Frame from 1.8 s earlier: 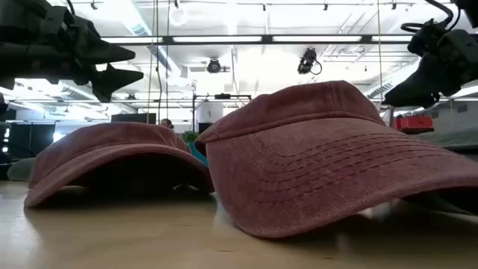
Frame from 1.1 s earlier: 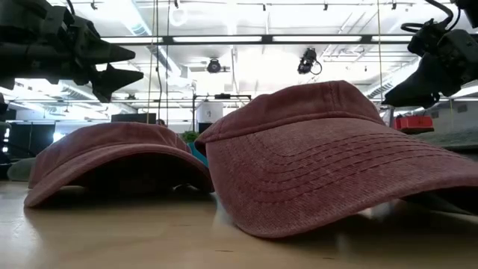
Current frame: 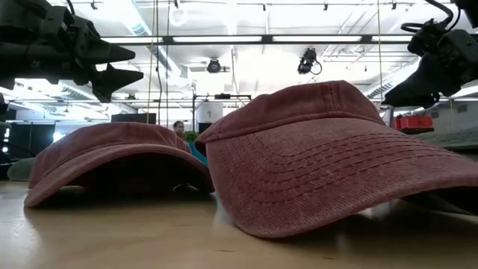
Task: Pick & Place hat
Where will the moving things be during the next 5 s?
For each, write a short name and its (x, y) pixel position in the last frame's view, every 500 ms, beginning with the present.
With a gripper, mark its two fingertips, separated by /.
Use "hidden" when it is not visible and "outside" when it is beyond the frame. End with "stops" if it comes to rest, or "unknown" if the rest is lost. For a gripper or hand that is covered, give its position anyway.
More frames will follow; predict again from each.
green visor hat: (61, 164) (61, 164) (61, 164) (61, 164) (61, 164) (61, 164) (61, 164) (83, 153) (129, 139) (183, 128) (236, 117)
robot's left gripper: (143, 74)/(135, 56) (143, 68)/(135, 49) (143, 68)/(135, 45) (146, 56)/(140, 36) (119, 101)/(128, 92) (87, 128)/(102, 129) (83, 145)/(99, 149) (89, 155)/(90, 156) (138, 107)/(138, 107) (210, 63)/(210, 63) (238, 102)/(238, 102)
robot's right gripper: (385, 98)/(381, 105) (384, 97)/(381, 104) (383, 90)/(380, 100) (382, 43)/(372, 58) (385, 39)/(374, 55) (387, 51)/(377, 66) (389, 60)/(379, 74) stops

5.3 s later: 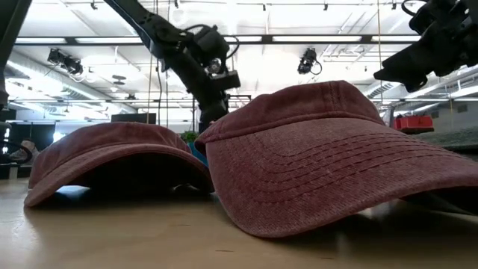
green visor hat: (442, 155) (442, 155) (442, 155) (442, 155) (442, 155) (442, 156) (440, 158) (435, 137) (409, 44) (339, 27) (295, 70)
red visor hat: (329, 158) (329, 158) (329, 158) (329, 158) (329, 158) (328, 158) (324, 158) stops
robot's left gripper: (234, 127)/(234, 127) (230, 130)/(230, 132) (233, 124)/(234, 129) (231, 65)/(233, 66) (181, 61)/(181, 57) (169, 89)/(167, 86) (172, 88)/(172, 85) (172, 88)/(172, 85) (172, 88)/(172, 85) (175, 86)/(175, 83) (183, 79)/(184, 74)
robot's right gripper: (381, 66)/(373, 76) (381, 66)/(373, 76) (382, 66)/(374, 76) (419, 27)/(395, 45) (463, 10)/(423, 34) outside outside outside outside outside (258, 57)/(258, 57)

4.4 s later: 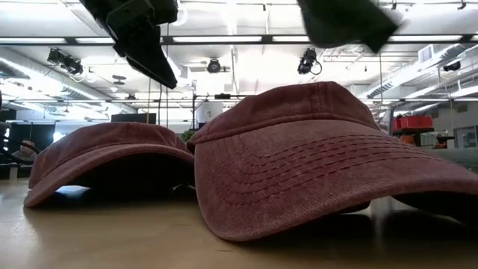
green visor hat: (347, 19) (304, 62) (260, 105) hidden hidden hidden hidden hidden hidden hidden hidden
green visor hat: (447, 172) (447, 172) (447, 172) (447, 172) (447, 172) (447, 172) (447, 172) (447, 172) (447, 172) (445, 174) (422, 91)
robot's left gripper: (175, 86)/(175, 83) (182, 80)/(183, 75) stops
robot's right gripper: outside (263, 42)/(263, 42) (240, 100)/(240, 100) (243, 137)/(243, 136) (251, 127)/(252, 120) (284, 55)/(280, 50) outside/(363, 13) outside outside outside outside

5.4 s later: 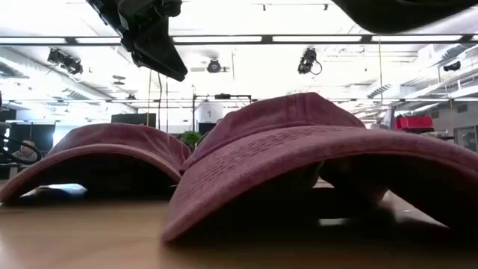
green visor hat: (400, 7) (306, 40) (259, 82) (247, 119) (243, 132) stops
red visor hat: (314, 164) (314, 164) (314, 164) (314, 164) (314, 164) (314, 164) (314, 164) (314, 164) (315, 164) (323, 164) (305, 22)
robot's left gripper: (183, 79)/(185, 73) (189, 73)/(192, 67) (189, 73)/(192, 67) (189, 73)/(192, 67) (189, 73)/(192, 67) (184, 73)/(185, 61) (161, 71)/(158, 54) (160, 72)/(157, 56) stops
robot's right gripper: outside (300, 20)/(300, 20) (259, 66)/(259, 66) (253, 127)/(253, 127) (249, 131)/(250, 128) (263, 87)/(262, 80) (305, 4)/(292, 20) outside (311, 85)/(273, 106) (312, 122)/(301, 129) outside

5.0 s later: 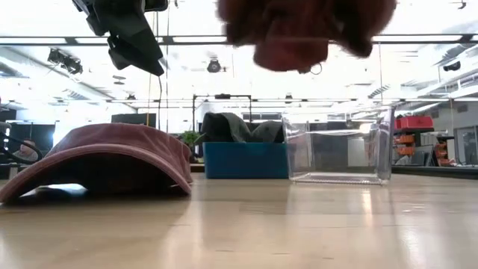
red visor hat: (305, 22) (342, 48) (333, 116) (329, 126) (329, 138) (330, 139) (331, 140) (327, 138) (348, 138) (372, 143) (387, 149)
clear plastic bin: (339, 145) (339, 145) (340, 145) (357, 144) (367, 144) (367, 144) (366, 144) (363, 144) (363, 144) (377, 143) (393, 142)
robot's right gripper: outside (333, 31)/(333, 31) (321, 104)/(321, 104) (333, 115)/(333, 115) (338, 118)/(334, 116) (307, 76)/(304, 75) (309, 121)/(313, 122) (303, 116)/(303, 116) (342, 106)/(342, 106) (352, 127)/(352, 127) (340, 141)/(336, 140)

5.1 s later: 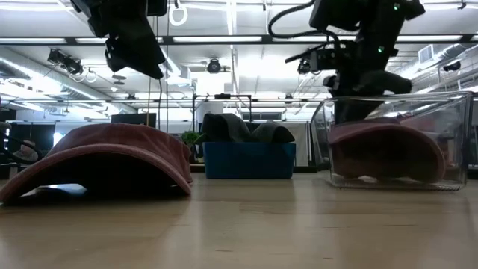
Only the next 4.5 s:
red visor hat: (103, 161) (103, 161) (103, 161) (144, 138) (185, 111) (210, 92) (215, 95) (247, 87) (304, 66) (349, 58)
robot's left gripper: (161, 77)/(162, 62) (133, 96)/(134, 84) (119, 137)/(115, 130) (120, 150)/(119, 150) (191, 71)/(191, 71) (204, 69)/(204, 68) (205, 68)/(205, 67) (207, 68)/(205, 66) (205, 57)/(205, 57) (187, 66)/(186, 66)
robot's right gripper: (339, 136)/(334, 134) (325, 76)/(318, 77) (315, 60)/(310, 62) (302, 44)/(295, 49) (237, 3)/(228, 16) (218, 57)/(211, 65) (223, 75)/(221, 77) (229, 67)/(229, 67) (310, 46)/(310, 46) (341, 22)/(341, 22)

